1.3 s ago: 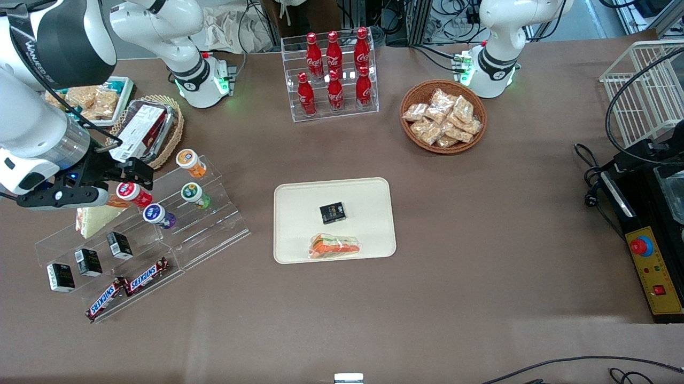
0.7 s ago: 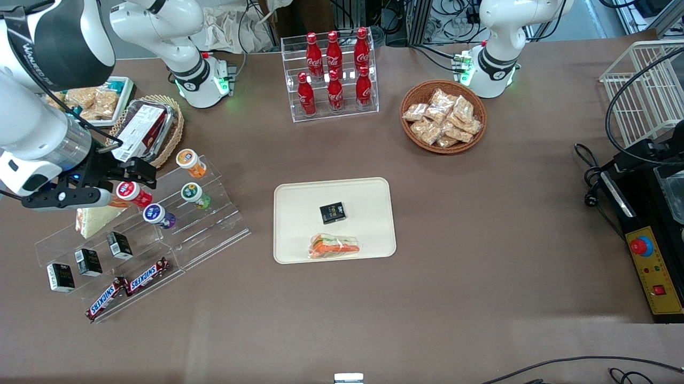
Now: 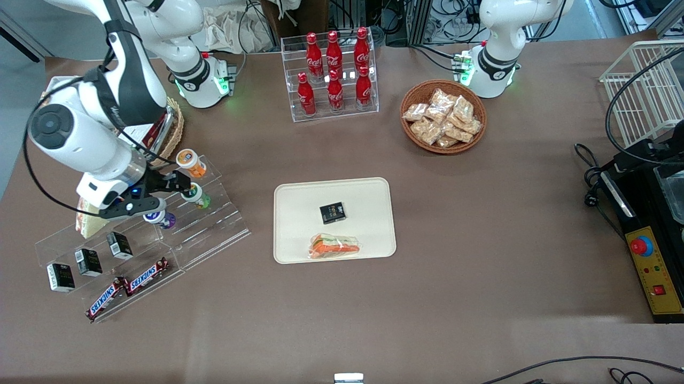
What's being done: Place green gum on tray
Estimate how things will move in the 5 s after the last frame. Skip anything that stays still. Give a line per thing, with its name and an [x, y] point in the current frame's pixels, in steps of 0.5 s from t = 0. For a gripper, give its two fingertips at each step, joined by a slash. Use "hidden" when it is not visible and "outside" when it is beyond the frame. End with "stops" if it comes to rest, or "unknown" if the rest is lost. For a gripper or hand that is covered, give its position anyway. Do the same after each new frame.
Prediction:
green gum bottle: [196, 194] [196, 194] [195, 196] [192, 200] [184, 200] [197, 189] [255, 184] [292, 192] stops
gripper: [153, 200]/[187, 193] [171, 195]/[201, 188] [177, 196]/[205, 190] [185, 196]/[203, 192] [165, 199]/[186, 194] [171, 181]/[194, 178] [247, 173]/[269, 173] [290, 184]/[308, 185] [287, 190]/[304, 192] [281, 191]/[307, 194] [284, 191]/[313, 194]

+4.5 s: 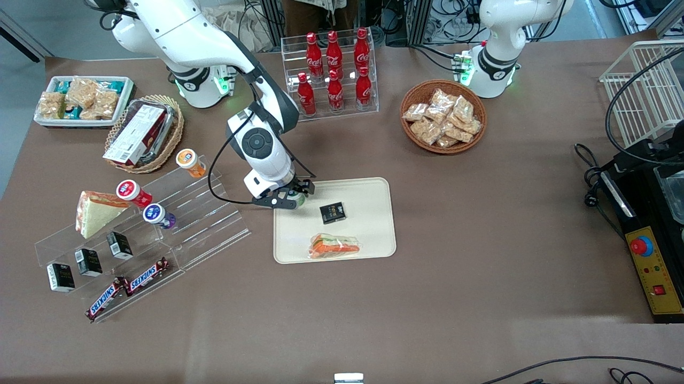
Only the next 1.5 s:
gripper: [281, 191]/[307, 194] [284, 191]/[312, 194] [243, 162]/[279, 164] [98, 181]/[136, 179]

